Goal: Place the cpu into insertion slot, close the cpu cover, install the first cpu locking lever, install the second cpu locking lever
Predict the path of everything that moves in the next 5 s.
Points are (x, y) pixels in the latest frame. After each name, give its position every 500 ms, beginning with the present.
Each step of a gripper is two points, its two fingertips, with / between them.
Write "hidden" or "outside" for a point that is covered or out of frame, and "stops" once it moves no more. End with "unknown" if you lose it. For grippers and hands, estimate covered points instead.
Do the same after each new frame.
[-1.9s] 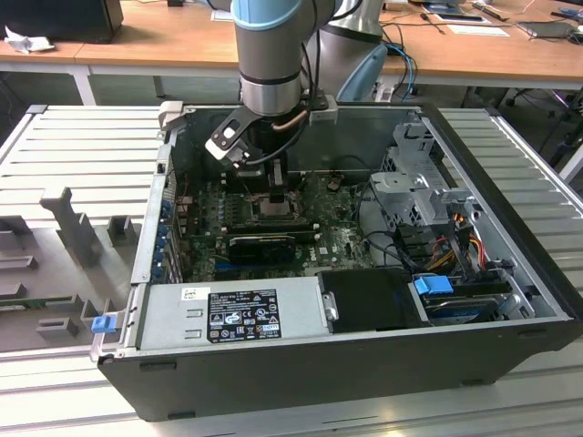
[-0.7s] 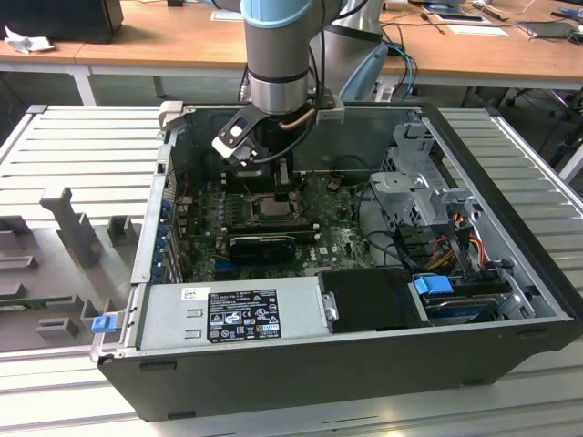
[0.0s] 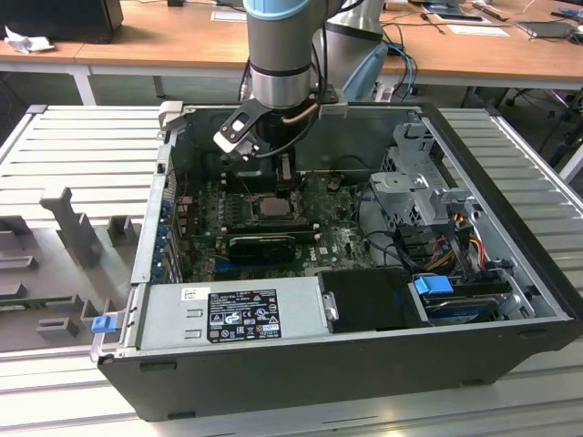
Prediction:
gripper: (283, 198)/(283, 198) (284, 196)/(284, 196) (285, 193)/(285, 193) (286, 184)/(286, 184) (287, 182)/(287, 182) (290, 180)/(290, 179) (294, 174)/(294, 174) (297, 169)/(297, 168) (300, 164)/(300, 164) (306, 162)/(306, 162) (312, 162)/(312, 162)

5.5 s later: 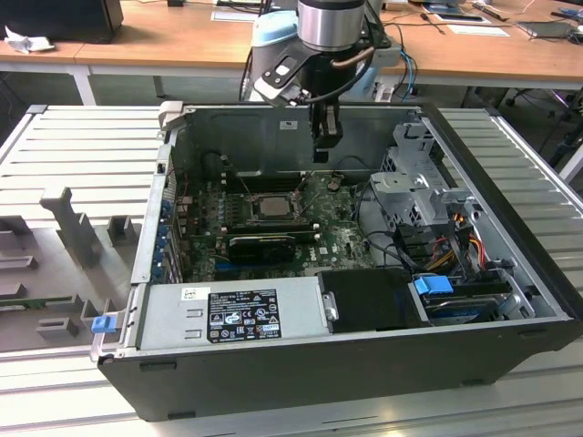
gripper: (319, 163)/(319, 162) (324, 163)/(324, 163) (325, 165)/(325, 165) (325, 169)/(325, 169) (325, 175)/(325, 174) (330, 179)/(329, 179) (328, 185)/(328, 184) (324, 185)/(324, 185) (322, 185)/(322, 185) (320, 185)/(320, 185) (317, 185)/(317, 185)

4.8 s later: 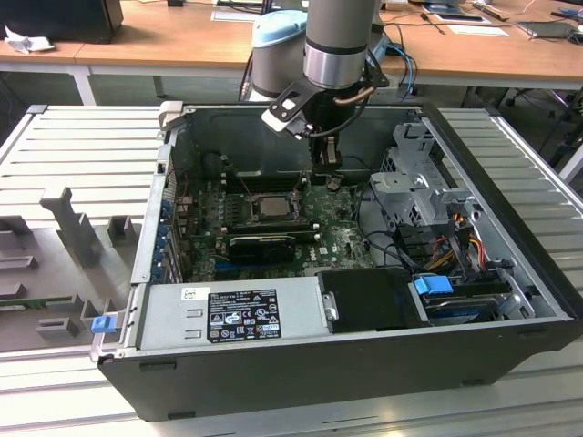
metal CPU socket cover: (297, 192) (295, 192) (291, 195) (283, 201) (275, 207) stops
thin metal locking lever: (305, 200) (303, 200) (302, 200) (301, 200) (300, 199) (298, 200) (297, 200) (296, 200) (293, 201) (290, 202) (287, 203)
gripper: (318, 185)/(318, 185) (315, 185)/(315, 185) (311, 185)/(311, 185) (310, 185)/(310, 185) (308, 185)/(308, 185) (306, 186)/(306, 185) (304, 187)/(304, 187) (301, 189)/(300, 188) (297, 189)/(297, 189) (291, 191)/(291, 191) (282, 195)/(282, 194)

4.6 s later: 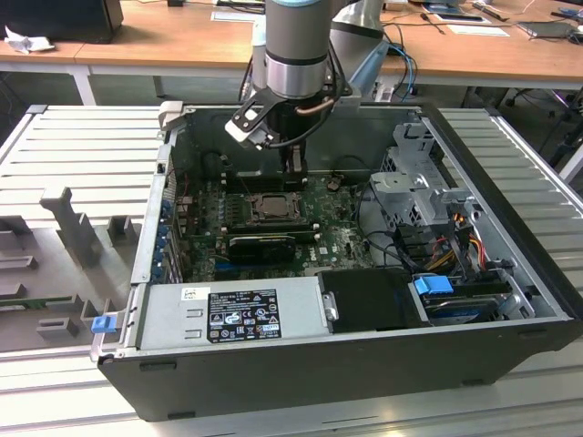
thin metal locking lever: (290, 202) (286, 204) (283, 205) (281, 207) (280, 211) stops
gripper: (290, 192)/(290, 192) (280, 195)/(280, 195) (276, 195)/(276, 195) (275, 195)/(275, 194) (275, 194)/(275, 194) (275, 193)/(275, 193) (275, 192)/(275, 192) (275, 192)/(275, 192) (275, 190)/(275, 190) (275, 187)/(275, 187) (275, 184)/(275, 184)

